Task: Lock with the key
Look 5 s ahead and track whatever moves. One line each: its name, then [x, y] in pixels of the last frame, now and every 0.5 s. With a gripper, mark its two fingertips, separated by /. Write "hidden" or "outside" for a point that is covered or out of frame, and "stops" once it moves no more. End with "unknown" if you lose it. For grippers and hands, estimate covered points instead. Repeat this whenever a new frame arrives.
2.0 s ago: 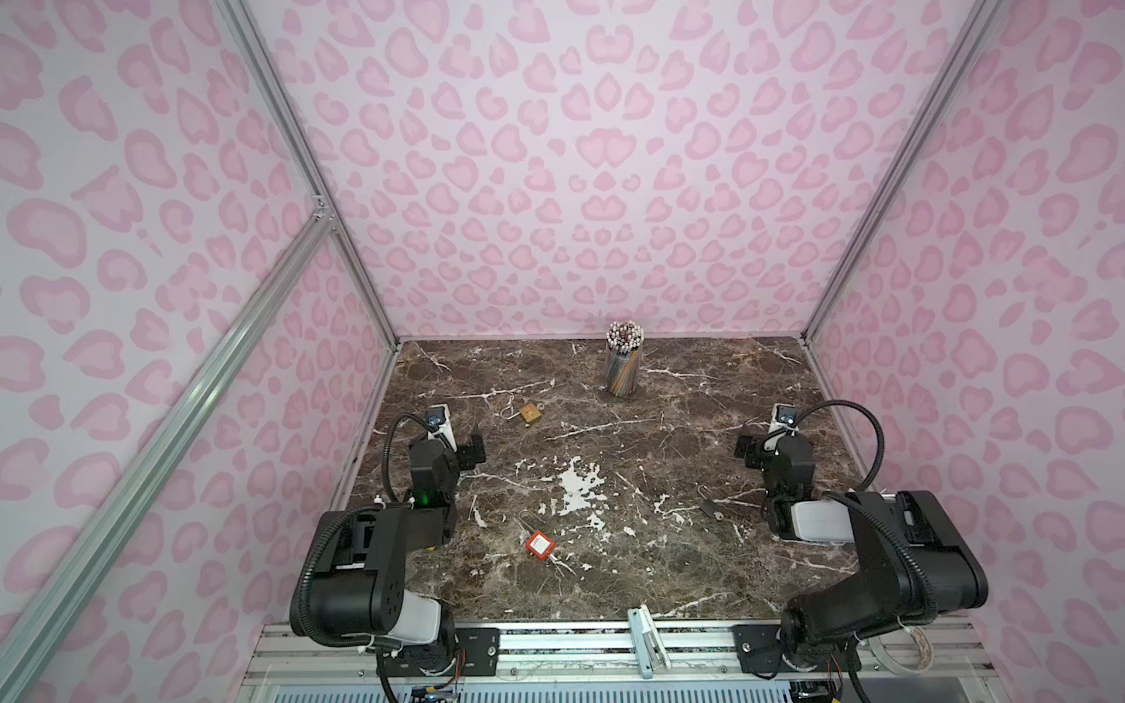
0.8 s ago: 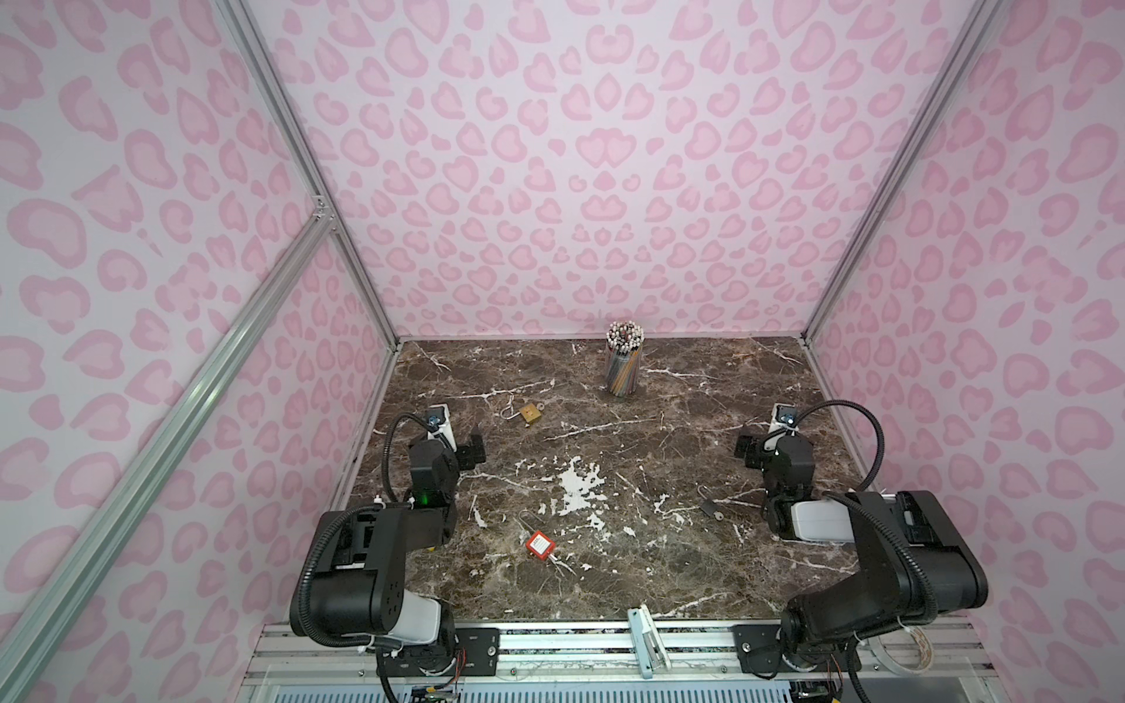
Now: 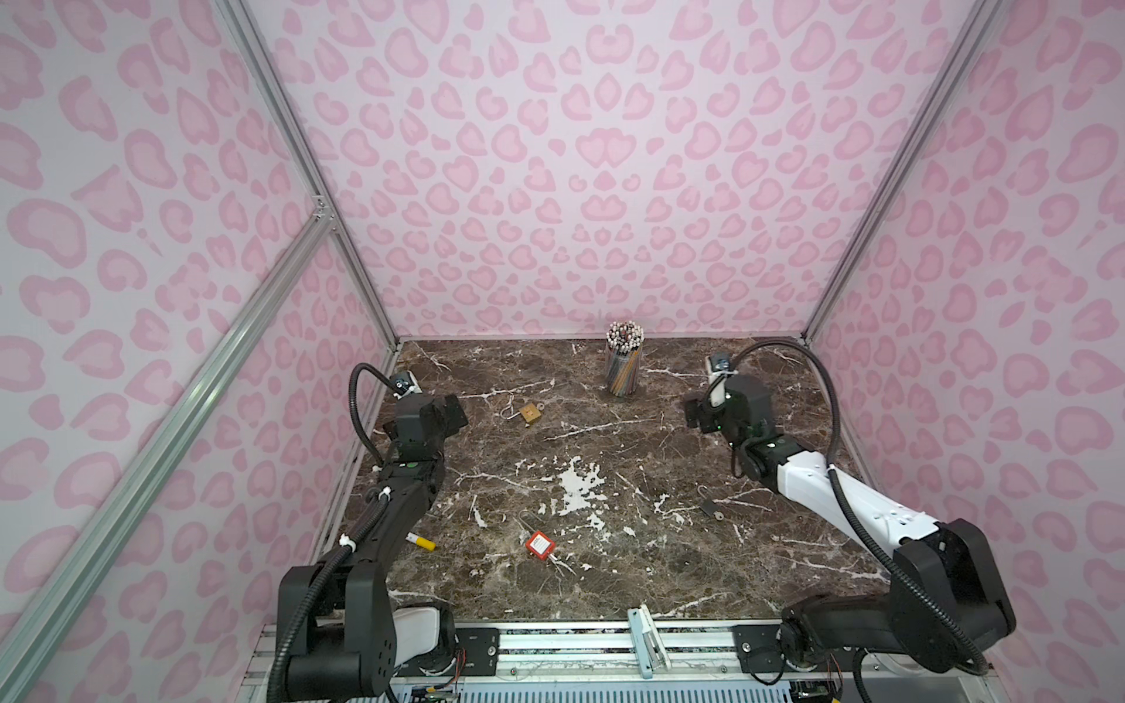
red padlock: [538, 543] [538, 543] [538, 543] [538, 543] [537, 542] [537, 540] [552, 505] [571, 450] [571, 436] stops
robot's left gripper: [405, 415]/[448, 397] [434, 464]/[473, 441] [455, 494]/[487, 466] [457, 498]/[488, 470] [456, 499]/[487, 469] [458, 502]/[489, 473] [469, 489]/[498, 462] [524, 453]/[550, 434] [550, 434]/[570, 417] [557, 432]/[569, 422] [561, 429]/[567, 424]
robot's right gripper: [687, 396]/[732, 386] [560, 499]/[587, 464] [539, 546]/[555, 514] [540, 558]/[553, 528] [538, 556]/[548, 533] [540, 551]/[548, 535] [558, 518]/[567, 505] [575, 461]/[586, 452] [572, 449]/[582, 438] [566, 442]/[576, 431] [563, 441]/[572, 430]

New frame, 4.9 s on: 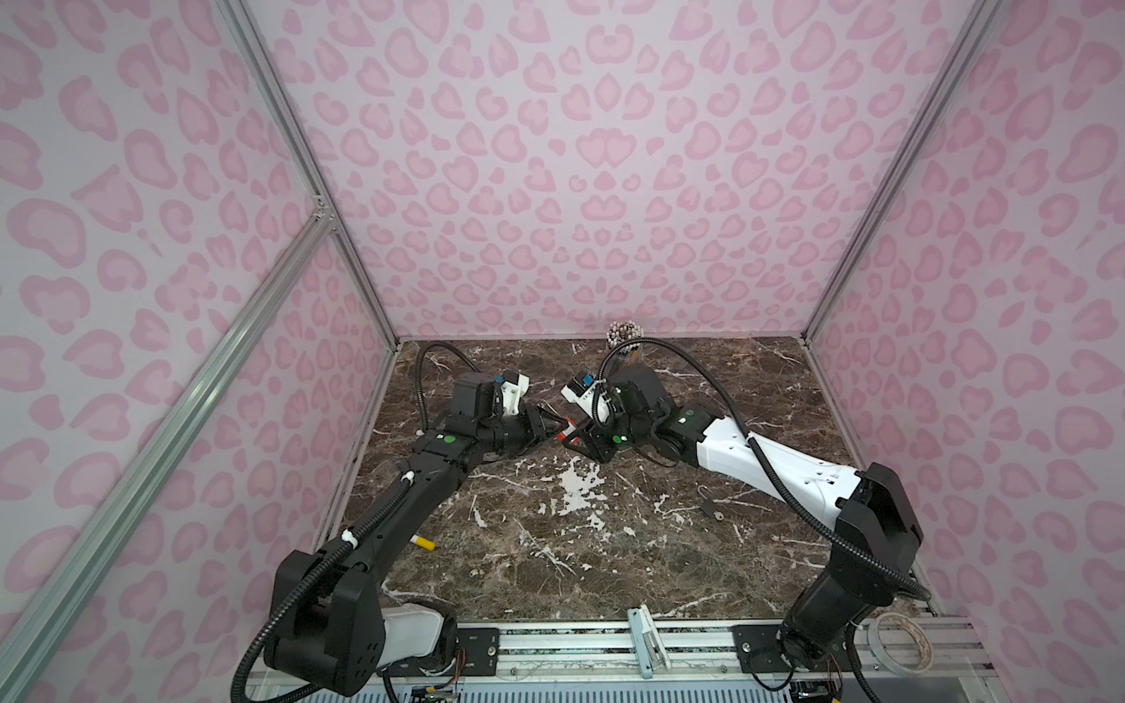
red padlock: [566, 432] [563, 422] [561, 376] [559, 320] [558, 316] [557, 313] [563, 310] [570, 313] [570, 322] stops
robot's left gripper: [561, 430]/[567, 424] [560, 425]/[566, 421] [557, 350]/[562, 347] [558, 318]/[561, 317] [557, 313]/[560, 311] [557, 312]/[560, 311] [556, 315]/[561, 312] [538, 315]/[545, 312] [532, 309]/[537, 305] stops
robot's right gripper: [564, 442]/[574, 431] [559, 442]/[578, 419] [591, 347]/[607, 342] [594, 317]/[599, 317] [577, 321]/[577, 321] [568, 322]/[567, 322] [568, 322]/[568, 322] [584, 321]/[583, 321] [584, 329]/[583, 329] stops

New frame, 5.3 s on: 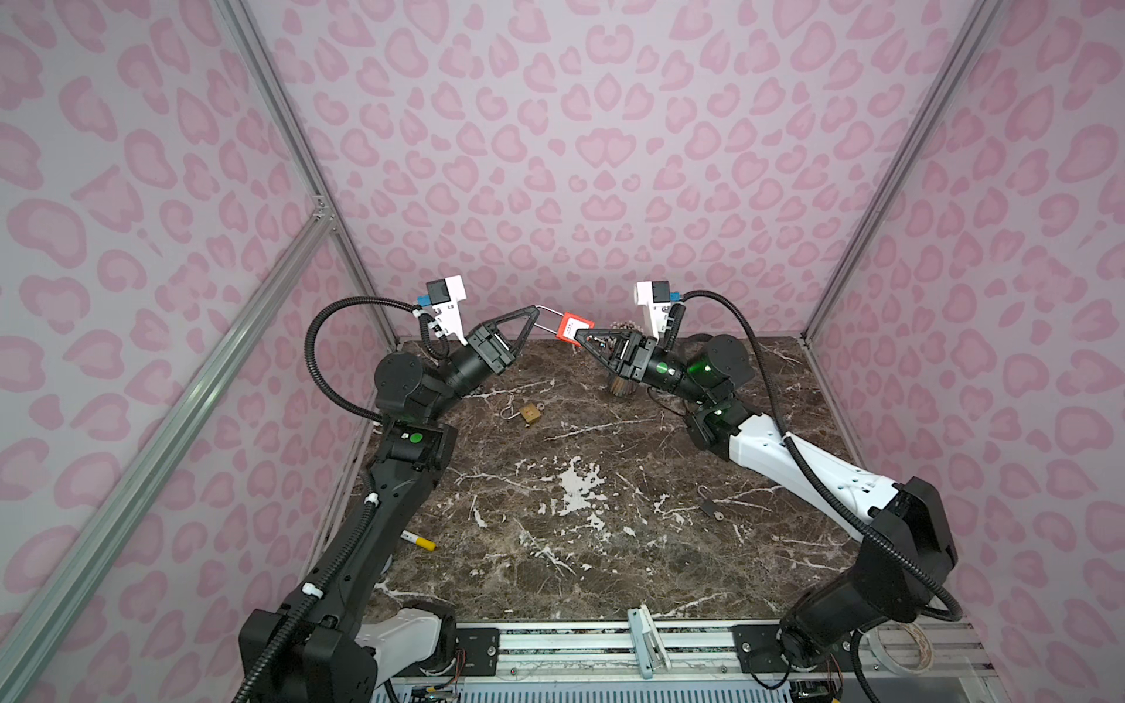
robot's left gripper: [535, 310]/[536, 310] [535, 311]/[536, 311] [537, 309]/[538, 309] [544, 322]/[551, 321] stops

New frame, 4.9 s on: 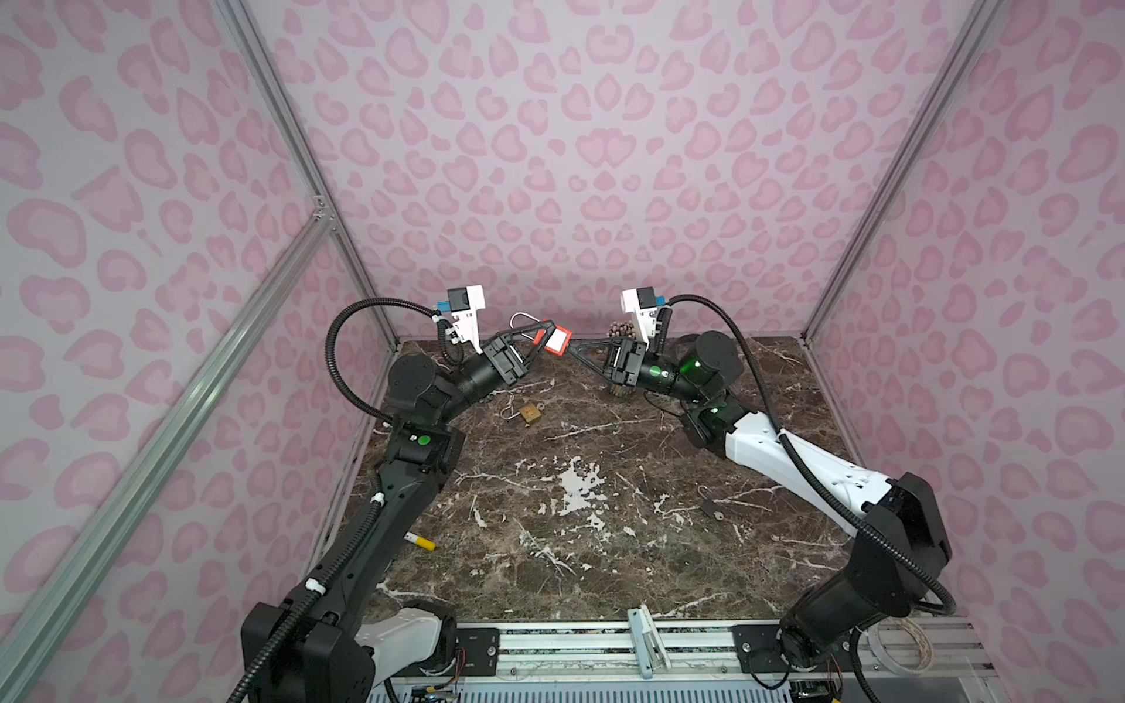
small silver key: [569, 346] [569, 348] [569, 348] [569, 349] [568, 351] [568, 352] [568, 354] [569, 361] [568, 366] [567, 366] [572, 373]
robot's right gripper: [570, 345]/[569, 347] [567, 352]/[567, 352] [568, 353]/[568, 353] [570, 350]/[570, 350] [571, 348]/[571, 347] [572, 343]/[572, 343] [572, 345]/[572, 345] [575, 352]/[576, 352] [575, 359]/[575, 359] [577, 362]/[577, 362] [584, 368]/[584, 367]

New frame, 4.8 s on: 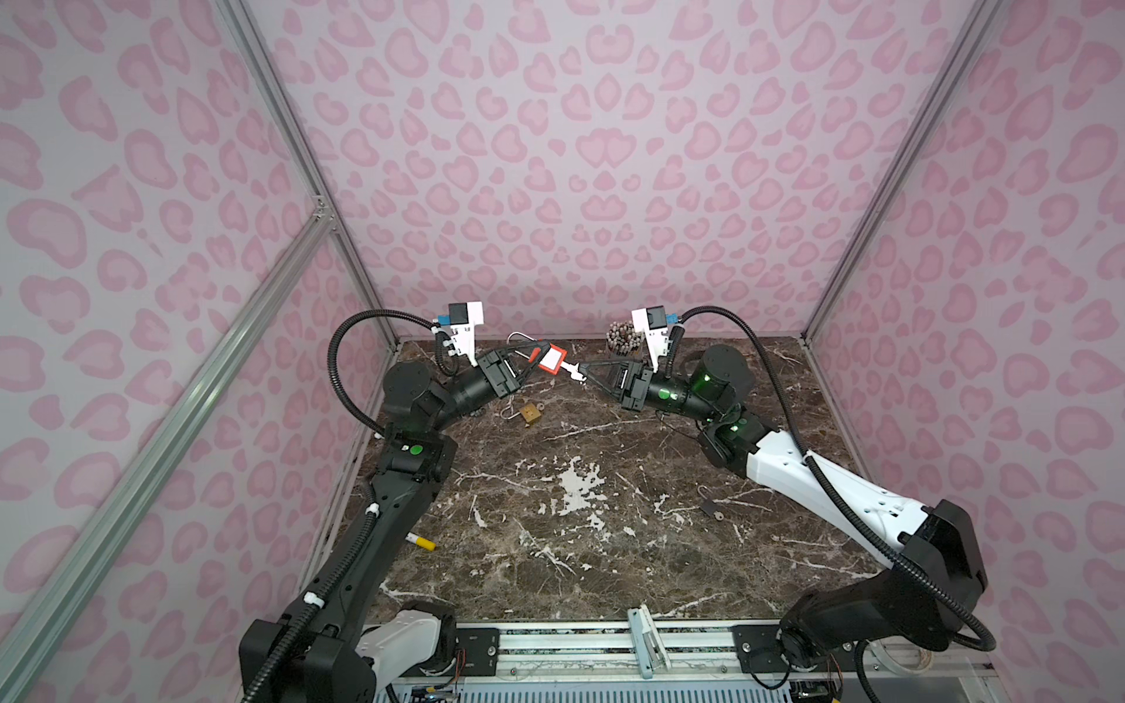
red padlock: [543, 355] [534, 346] [522, 337] [559, 421] [582, 476] [583, 481] [585, 482] [587, 483] [588, 484] stops
small silver key: [571, 371] [573, 376] [599, 366] [644, 373] [678, 378] [683, 379] [684, 380] [685, 382] [688, 397] stops
robot's left gripper: [542, 343]/[544, 341] [535, 336]/[537, 335] [522, 325]/[526, 324] [576, 419]/[583, 419] [588, 471]/[595, 473] [591, 471]/[597, 472] [593, 476]/[599, 477] [585, 474]/[601, 477] [578, 469]/[600, 473] [586, 484]/[609, 488] [585, 484]/[609, 488]
robot's right gripper: [582, 365]/[583, 365] [583, 373]/[583, 373] [609, 364]/[609, 364] [668, 377]/[668, 377] [686, 385]/[687, 385] [692, 384]/[692, 384] [690, 384]/[690, 384] [693, 386]/[694, 386] [695, 395]/[695, 395] [695, 409]/[695, 409] [694, 405]/[695, 405]

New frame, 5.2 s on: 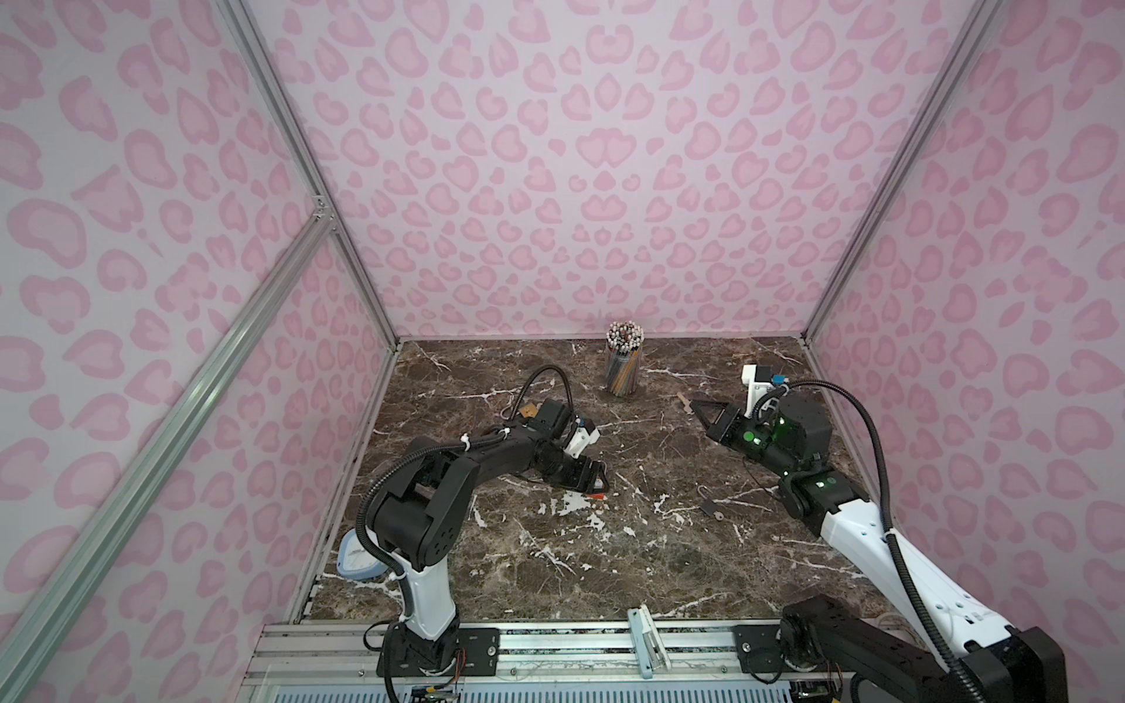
small silver key: [686, 401] [686, 401] [673, 422] [650, 467] [629, 483] [621, 483] [620, 480] [619, 478] stops
robot's left gripper: [584, 486]/[608, 491] [588, 490]/[613, 495] [584, 487]/[609, 492] [579, 457]/[607, 461] [578, 446]/[606, 449] [569, 442]/[597, 444] [567, 446]/[595, 448] [568, 447]/[595, 449] [566, 447]/[594, 449] [565, 446]/[593, 448] [542, 434]/[573, 435]
robot's right gripper: [692, 403]/[692, 403] [692, 401]/[692, 402] [677, 422]/[677, 422] [651, 475]/[651, 476] [632, 487]/[632, 487] [623, 482]/[623, 483] [625, 485]/[625, 486] [623, 478]/[634, 493] [621, 476]/[633, 493] [615, 477]/[627, 495] [627, 464]/[641, 480]

